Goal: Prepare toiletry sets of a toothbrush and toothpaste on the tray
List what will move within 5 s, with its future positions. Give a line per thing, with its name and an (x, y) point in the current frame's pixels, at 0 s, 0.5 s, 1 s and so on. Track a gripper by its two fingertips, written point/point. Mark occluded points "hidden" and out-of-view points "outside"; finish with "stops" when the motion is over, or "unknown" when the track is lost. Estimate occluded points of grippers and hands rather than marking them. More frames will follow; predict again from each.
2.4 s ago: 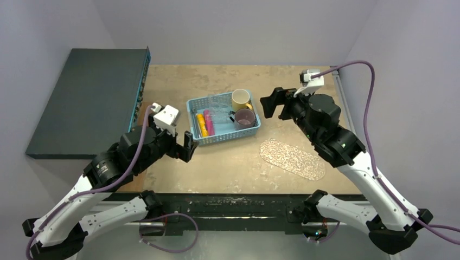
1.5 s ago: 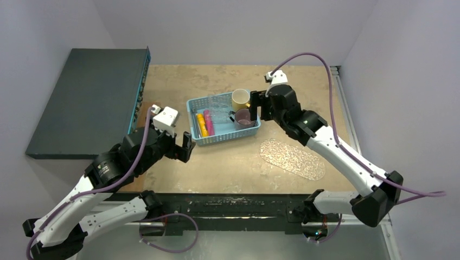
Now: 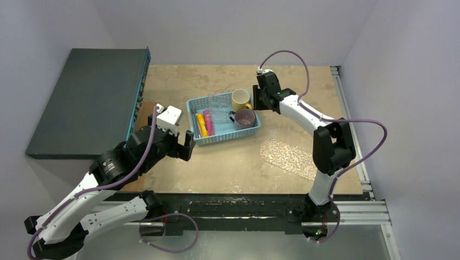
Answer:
blue plastic basket: (224, 117) (224, 117) (224, 117) (226, 116) (235, 111) stops
purple mug: (244, 119) (244, 119) (244, 119) (245, 119) (254, 115) stops
yellow mug: (241, 100) (241, 100) (241, 100) (244, 100) (255, 96) (258, 96) stops
clear plastic holder: (219, 107) (219, 107) (219, 107) (223, 106) (233, 99) (236, 99) stops
yellow toothpaste tube: (202, 125) (202, 125) (202, 125) (204, 122) (214, 115) (216, 114) stops
pink toothpaste tube: (209, 123) (209, 123) (209, 123) (211, 121) (220, 114) stops
robot's right gripper: (255, 106)/(261, 106) (254, 109)/(260, 108) (254, 111)/(256, 110) (258, 111)/(258, 111) (268, 109)/(268, 109) (270, 108)/(274, 108) (276, 101)/(283, 102) (270, 120)/(278, 121) (262, 140)/(271, 140) (258, 150)/(267, 151) (259, 156)/(268, 156)

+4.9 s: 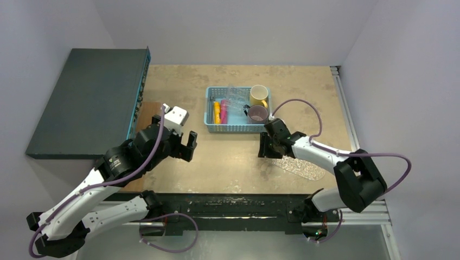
clear textured oval tray: (293, 159) (291, 160) (283, 161) (268, 164) (251, 168) (244, 169) stops
robot's left gripper: (172, 132)/(195, 143) (173, 132)/(196, 143) (173, 133)/(195, 144) (170, 132)/(194, 143) (163, 131)/(188, 140) (163, 130)/(187, 139) (162, 130)/(186, 139) stops
robot's right gripper: (259, 155)/(268, 156) (257, 155)/(266, 156) (249, 155)/(258, 155) (229, 163)/(237, 160) (217, 174)/(224, 170) (212, 183)/(218, 177) (216, 183)/(223, 176) (224, 163)/(231, 157) (238, 122)/(248, 118) (246, 112)/(255, 109) (247, 114)/(255, 112)

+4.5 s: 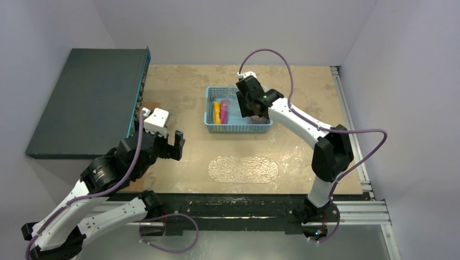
purple mug: (257, 114) (257, 114) (257, 114) (257, 114) (259, 114) (262, 114) (252, 124) (243, 135) (233, 145) (224, 156) (219, 162)
robot's left gripper: (159, 131)/(184, 139) (159, 131)/(184, 139) (159, 131)/(184, 139) (159, 131)/(184, 139) (160, 131)/(184, 139) (160, 131)/(184, 140) (160, 131)/(184, 140) (157, 130)/(182, 139) (150, 130)/(176, 136) (145, 130)/(172, 135) (145, 130)/(172, 135)
robot's right gripper: (246, 112)/(255, 109) (247, 114)/(255, 112) (247, 118)/(253, 116) (249, 119)/(250, 119) (252, 117)/(253, 117) (255, 112)/(256, 112) (250, 107)/(251, 107) (240, 130)/(240, 130) (225, 153)/(225, 153) (217, 166)/(217, 166) (215, 171)/(215, 171)

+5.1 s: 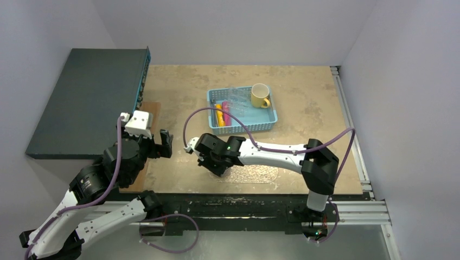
robot's right gripper: (215, 171)/(215, 171) (213, 171)/(214, 171) (212, 171)/(212, 171) (210, 174)/(212, 170) (209, 167)/(213, 161) (223, 142)/(228, 137) (239, 108)/(246, 105) (241, 92)/(250, 90) (245, 87)/(254, 87) (248, 88)/(256, 88) (250, 90)/(256, 90)

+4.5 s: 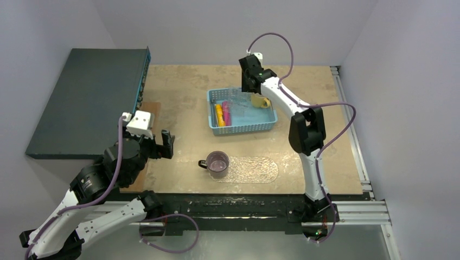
yellow mug: (260, 96) (261, 96) (261, 97) (265, 93) (272, 88) hidden hidden hidden (275, 162) stops
robot's right gripper: (248, 88)/(257, 88) (250, 90)/(256, 90) (253, 92)/(253, 92) (257, 89)/(257, 89) (263, 84)/(263, 84) (263, 114)/(264, 114) (265, 133)/(266, 132) (261, 153)/(261, 153) (264, 164)/(264, 164) stops

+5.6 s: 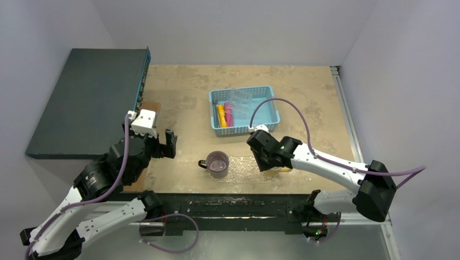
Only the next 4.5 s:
clear plastic holder: (241, 101) (241, 101) (241, 101) (241, 101) (241, 101) (241, 101) (241, 101) (241, 101) (242, 100) (246, 88)
robot's right gripper: (261, 166)/(266, 164) (254, 151)/(264, 147) (243, 125)/(254, 121) (239, 101)/(252, 101) (241, 98)/(251, 100) (238, 98)/(246, 100) (238, 99)/(245, 101) (239, 101)/(242, 102) (242, 102)/(242, 102) (248, 92)/(249, 92)

